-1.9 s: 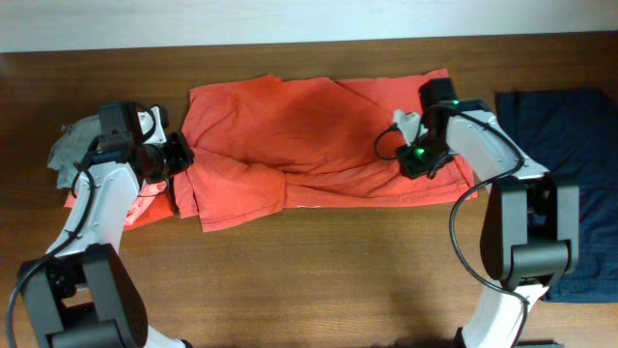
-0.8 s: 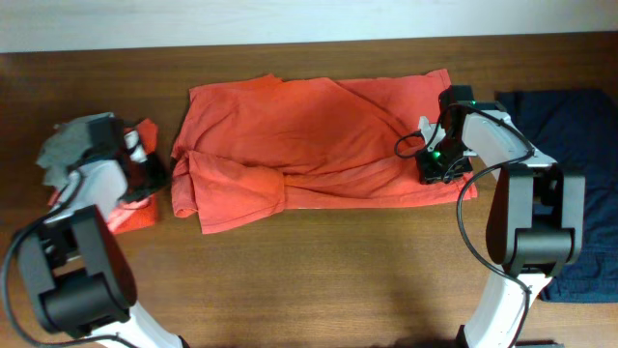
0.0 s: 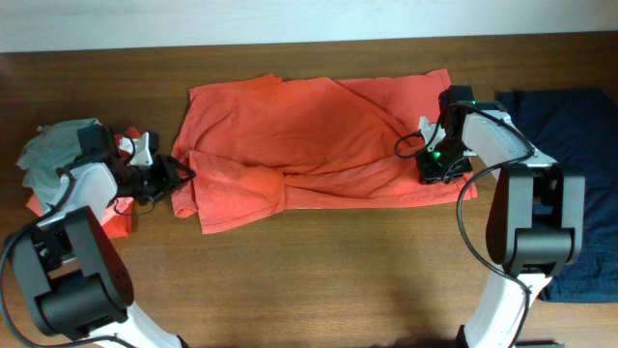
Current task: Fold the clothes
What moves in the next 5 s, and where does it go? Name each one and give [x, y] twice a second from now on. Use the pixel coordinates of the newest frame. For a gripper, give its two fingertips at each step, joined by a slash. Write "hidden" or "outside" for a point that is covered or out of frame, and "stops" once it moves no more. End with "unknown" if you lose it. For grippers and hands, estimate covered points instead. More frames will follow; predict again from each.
robot's left gripper: [182, 184]/[194, 175] [171, 193]/[186, 183] [177, 183]/[177, 183] [152, 171]/[154, 170] [181, 171]/[193, 166] [186, 164]/[200, 159] [205, 152]/[205, 152] [190, 147]/[190, 147] [186, 142]/[186, 142] stops
robot's right gripper: [422, 182]/[434, 180] [422, 182]/[434, 180] [422, 182]/[434, 180] [425, 187]/[436, 185] [435, 199]/[448, 199] [436, 198]/[451, 198] [439, 197]/[447, 198] [444, 136]/[464, 136] [438, 126]/[457, 126] [433, 131]/[451, 131] [435, 135]/[445, 135]

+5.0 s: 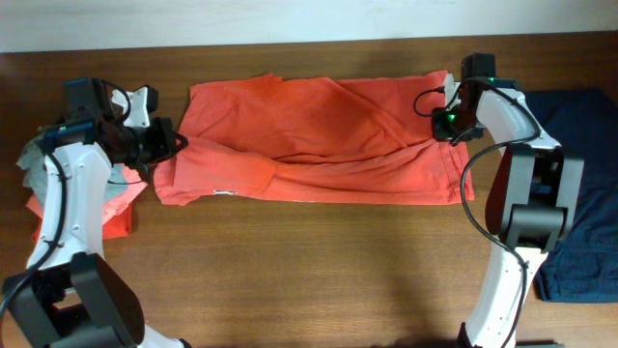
red t-shirt: [317, 141] [317, 141] [317, 141] [315, 144] [329, 184] [345, 224] [323, 130] [318, 56] [326, 128] [333, 138] [337, 155]
robot's left gripper: [186, 142]/[186, 142] [186, 142]/[186, 142] [185, 141]/[185, 141] [173, 121]/[173, 121] [133, 161]/[133, 161] [120, 135]/[120, 135] [155, 18]/[155, 18] [121, 21]/[121, 21] [191, 173]/[191, 173] [194, 195]/[194, 195] [201, 228]/[201, 228]
robot's right gripper: [435, 135]/[445, 135] [437, 134]/[447, 134] [444, 139]/[445, 139] [517, 120]/[518, 121] [592, 163]/[592, 163] [582, 119]/[583, 119] [530, 53]/[530, 53] [562, 49]/[563, 50] [509, 171]/[510, 171] [521, 200]/[521, 200] [503, 238]/[504, 238]

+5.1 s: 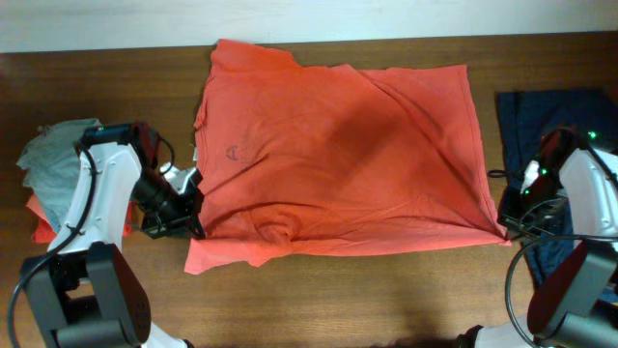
red t-shirt: [338, 159] [341, 159] [342, 146] [342, 143] stops
robot's left gripper: [203, 238]/[203, 238] [197, 231]/[197, 231] [196, 189]/[196, 189] [193, 172]/[193, 172] [203, 163]/[203, 163] [200, 152]/[200, 152] [200, 155]/[202, 154] [200, 155]/[202, 155] [201, 159]/[202, 158] [201, 159]/[202, 158] [202, 164]/[202, 164]
robot's right gripper: [509, 239]/[509, 240] [517, 239]/[518, 239] [511, 209]/[512, 209] [505, 181]/[506, 182] [502, 178]/[504, 178] [503, 166]/[507, 167] [504, 163]/[508, 165] [499, 163]/[504, 165] [494, 154]/[498, 155] [478, 160]/[499, 167] [495, 149]/[522, 158]

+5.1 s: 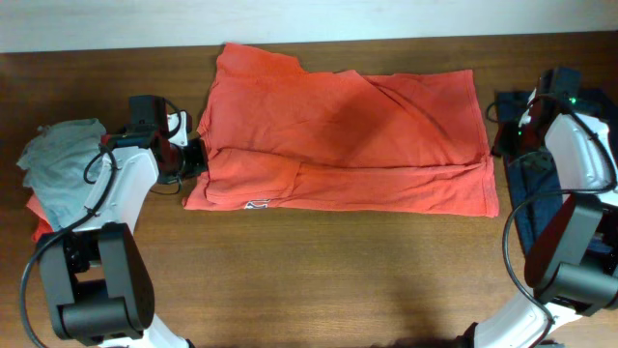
red t-shirt: [340, 139] [340, 139] [340, 139] [341, 145] [343, 163] [340, 173] stops
robot's left gripper: [202, 165]/[202, 165] [217, 160]/[217, 160] [222, 181]/[222, 181] [218, 202]/[218, 202] [216, 220]/[216, 220] [217, 248]/[217, 248] [210, 237]/[213, 236] [189, 141]/[215, 138] [190, 93]/[213, 91] [205, 108]/[226, 106] [223, 118]/[224, 118]
robot's right gripper: [496, 153]/[522, 162] [469, 186]/[492, 193] [464, 196]/[486, 203] [464, 216]/[487, 224] [468, 241]/[492, 251] [471, 245]/[496, 254] [486, 206]/[513, 217] [493, 177]/[522, 189] stops

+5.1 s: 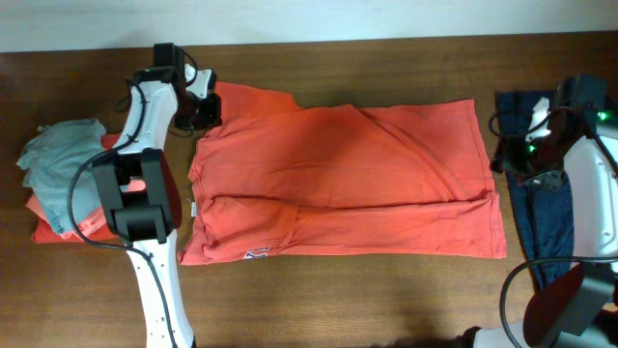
red t-shirt: [340, 178] [339, 178] [339, 177] [338, 177] [338, 177] [338, 177] [336, 178] [338, 183] [337, 197] [336, 207] [335, 214]
robot's left gripper: [221, 122]/[221, 122] [202, 116]/[202, 116] [221, 116]/[221, 116] [221, 115]/[221, 115] [221, 115]/[221, 115] [221, 116]/[221, 115] [205, 107]/[205, 106] [196, 121]/[196, 120] [192, 151]/[193, 151] [187, 163]/[187, 163] [193, 205]/[193, 205]
robot's right gripper: [491, 164]/[523, 175] [477, 114]/[510, 122] [436, 110]/[464, 113] [439, 99]/[469, 101] [447, 97]/[461, 98] [454, 102]/[454, 102] [475, 100]/[475, 100] [486, 114]/[486, 114] [494, 150]/[494, 150] [496, 175]/[496, 176] [494, 195]/[494, 195]

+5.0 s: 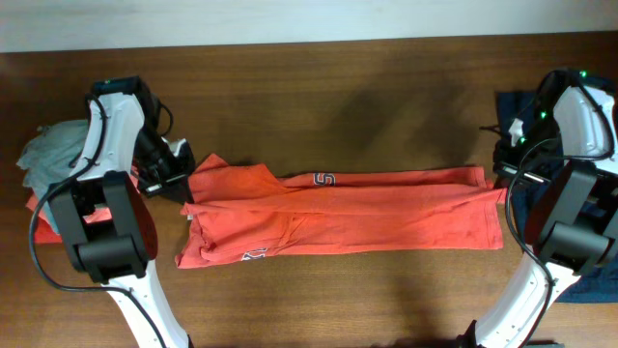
robot's left gripper: [193, 205]/[193, 205] [193, 215]/[193, 215] [189, 218]/[191, 217] [193, 218]/[198, 217] [188, 241]/[200, 239] [182, 229]/[193, 228] [174, 193]/[195, 189] [183, 203]/[200, 199] [186, 208]/[200, 205] [202, 221]/[202, 221] [191, 237]/[191, 237]
robot's right gripper: [494, 195]/[494, 195] [486, 212]/[491, 214] [492, 215]/[500, 217] [493, 208]/[501, 211] stops

